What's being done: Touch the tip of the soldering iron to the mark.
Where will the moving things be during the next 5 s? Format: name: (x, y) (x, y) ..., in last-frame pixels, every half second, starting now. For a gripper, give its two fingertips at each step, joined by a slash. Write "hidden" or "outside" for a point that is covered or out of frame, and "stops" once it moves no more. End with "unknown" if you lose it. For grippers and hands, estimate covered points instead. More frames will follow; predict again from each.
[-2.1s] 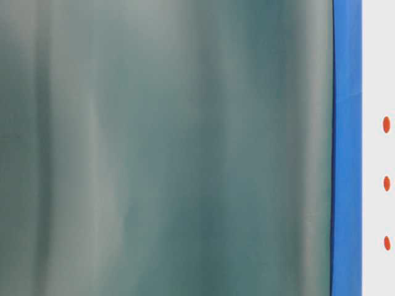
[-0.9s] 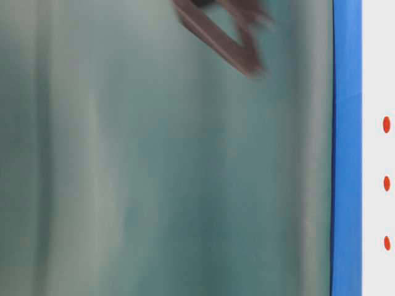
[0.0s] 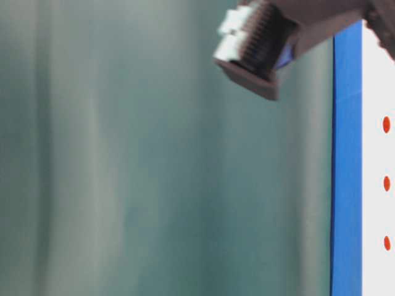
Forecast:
red-handled soldering iron: hidden hidden hidden (294, 176) (294, 168) (273, 147) (263, 143) (281, 129) (293, 126) (304, 125) (342, 138)
black robot gripper: outside outside outside (322, 137)/(326, 129) (315, 133)/(321, 128) (286, 122)/(290, 119) (273, 121)/(277, 117) (288, 105)/(292, 101) (298, 103)/(303, 98) (309, 102)/(314, 97) (347, 114)/(352, 108)

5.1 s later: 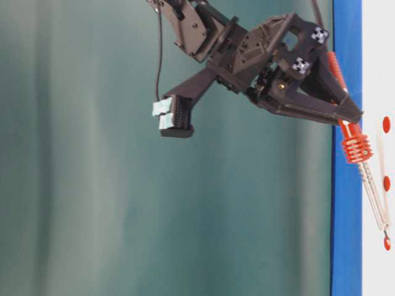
red-handled soldering iron: (354, 142) (358, 142) (358, 142) (358, 142) (359, 142) (303, 144) (290, 123) (291, 98) (288, 87) stops
black robot gripper: (359, 118)/(364, 112) (363, 118)/(368, 112) (363, 118)/(368, 112) (363, 118)/(368, 112) (364, 116)/(369, 110) (310, 120)/(315, 115) (296, 100)/(301, 95) (296, 74)/(300, 70) (294, 62)/(299, 57) stops

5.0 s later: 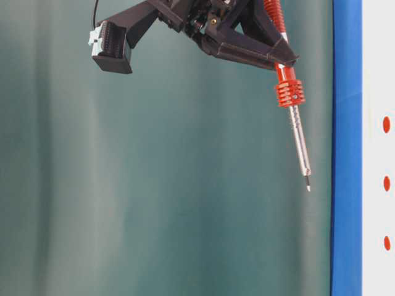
red-handled soldering iron: (288, 87) (332, 87) (356, 86) (359, 84) (359, 84) (345, 85) (312, 88) (278, 91) (282, 63) (285, 36) (287, 20)
black robot gripper: (294, 62)/(299, 57) (335, 62)/(340, 56) (360, 61)/(365, 54) (364, 58)/(369, 52) (364, 58)/(369, 52) (351, 59)/(356, 53) (318, 63)/(323, 57) (285, 66)/(290, 61) (288, 40)/(293, 37) (290, 15)/(295, 14) (292, 0)/(297, 0)

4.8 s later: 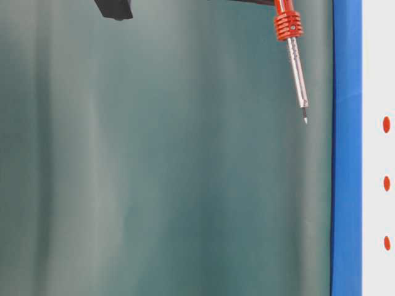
red-handled soldering iron: (287, 20) (287, 20) (287, 20) (316, 20) (344, 22) (356, 23) (358, 23) (331, 28) (297, 34) (280, 31) (285, 16)
black robot gripper: (292, 0)/(297, 0) (292, 0)/(297, 0) (292, 0)/(297, 0) (320, 0)/(324, 0) (348, 0)/(353, 0) (360, 0)/(365, 0) (361, 0)/(366, 0) (336, 3)/(341, 2) (304, 7)/(309, 4) (286, 10)/(291, 5) outside

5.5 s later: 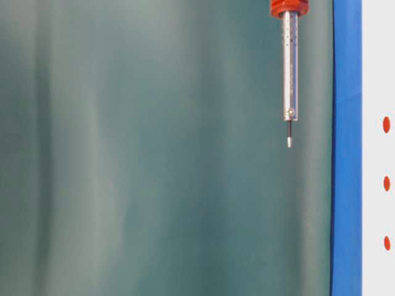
red-handled soldering iron: (289, 1) (328, 2) (350, 189) hidden hidden hidden hidden hidden hidden hidden hidden
black robot gripper: outside outside (369, 147)/(377, 138) (394, 169)/(394, 160) outside outside outside (394, 173)/(394, 145) (347, 153)/(351, 133) (287, 129)/(296, 118) (235, 91)/(246, 83)

